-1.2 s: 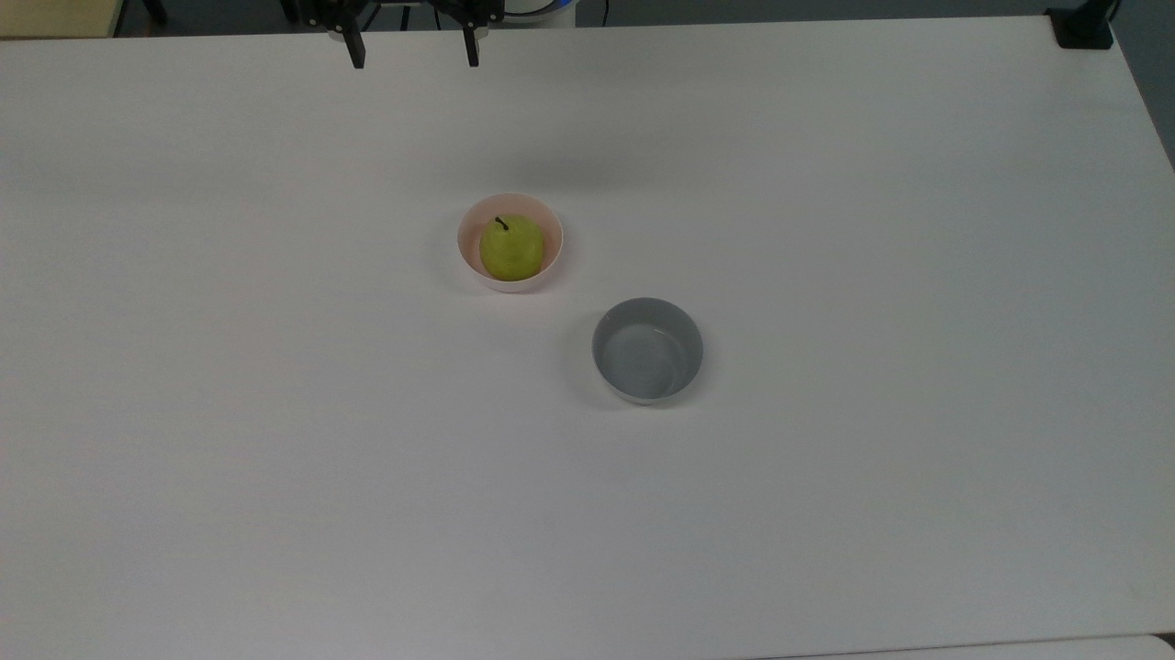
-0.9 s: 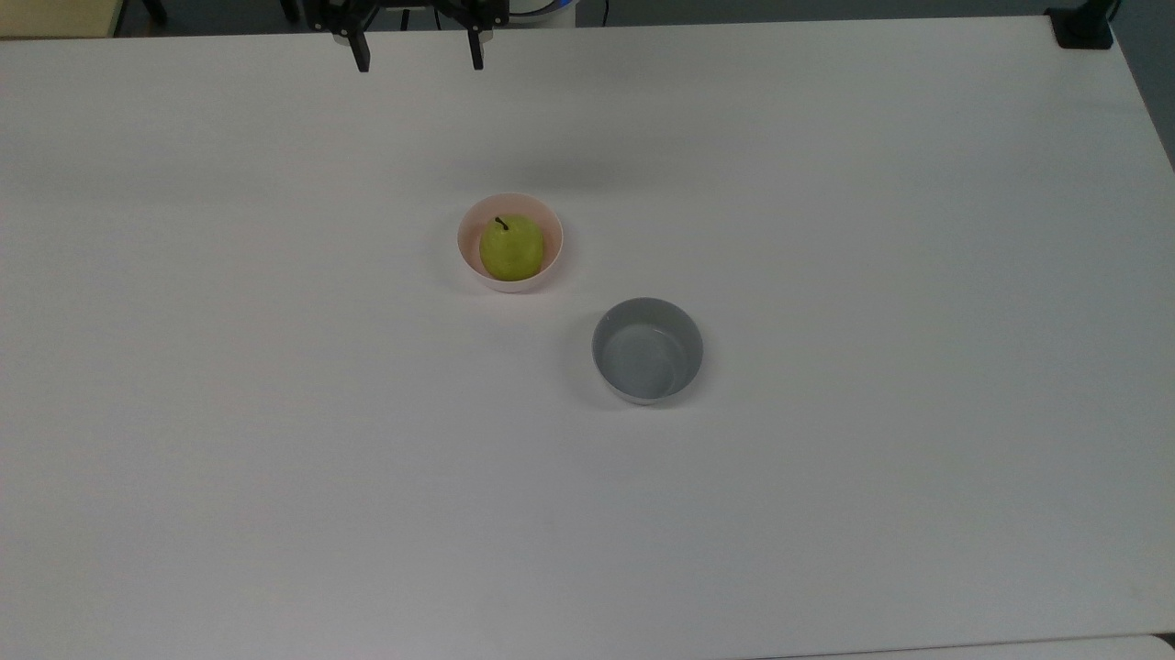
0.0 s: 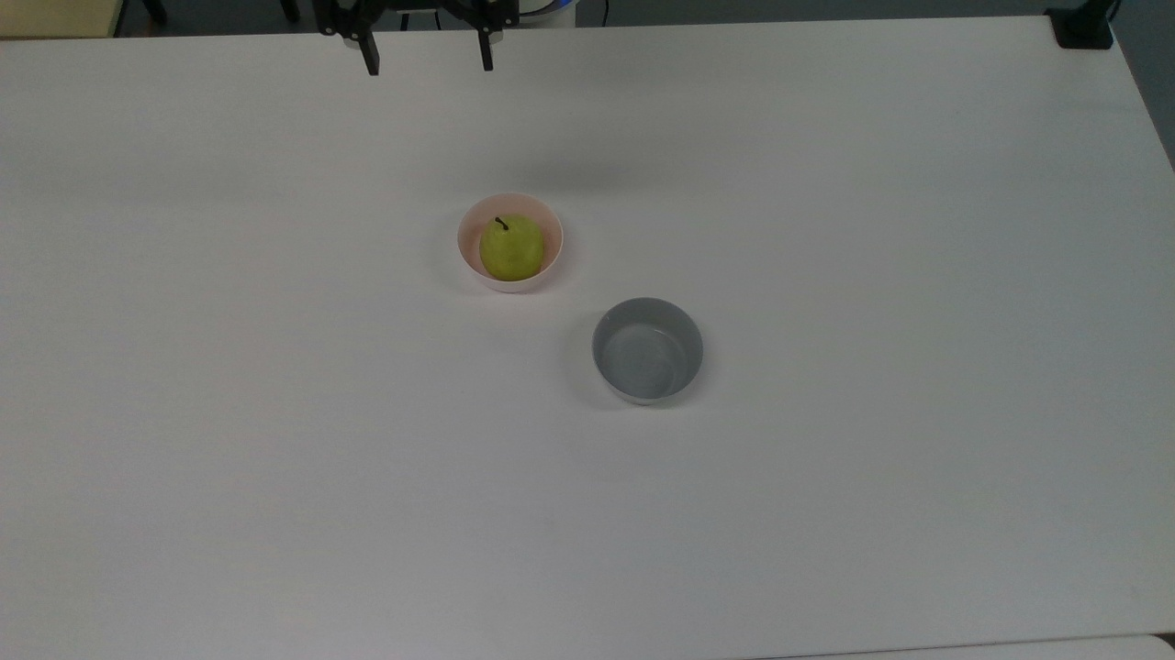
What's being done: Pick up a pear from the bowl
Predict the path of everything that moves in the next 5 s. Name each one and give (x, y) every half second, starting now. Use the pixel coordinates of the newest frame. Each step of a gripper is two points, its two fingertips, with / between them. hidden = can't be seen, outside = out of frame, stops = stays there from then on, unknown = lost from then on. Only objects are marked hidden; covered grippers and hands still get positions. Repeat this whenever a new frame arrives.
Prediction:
green pear: (512, 247) (512, 247) (512, 247) (512, 247) (512, 247) (511, 247) (510, 247) (504, 232) (443, 208) (350, 185) (269, 232)
black robot gripper: (374, 73)/(488, 70) (403, 99)/(508, 80) (416, 147)/(509, 118) (441, 209)/(528, 178) (466, 235)/(546, 206) (483, 250)/(543, 227) (488, 255)/(536, 236) (481, 237)/(529, 219) (416, 210)/(470, 195) (318, 183)/(378, 176) (233, 230)/(293, 226)

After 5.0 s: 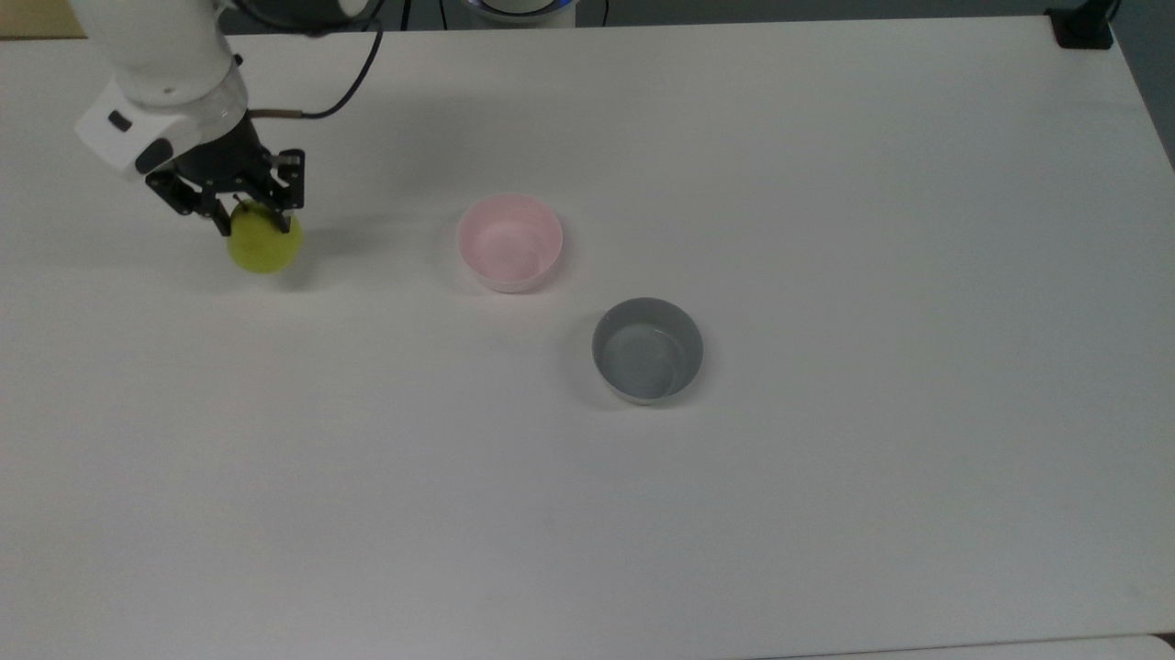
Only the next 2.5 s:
green pear: (262, 236) (261, 266) stops
black robot gripper: (226, 235)/(286, 231) (221, 263)/(280, 260) (207, 251)/(281, 249) (228, 182)/(331, 184) (348, 54)/(462, 61) (398, 74)/(510, 73)

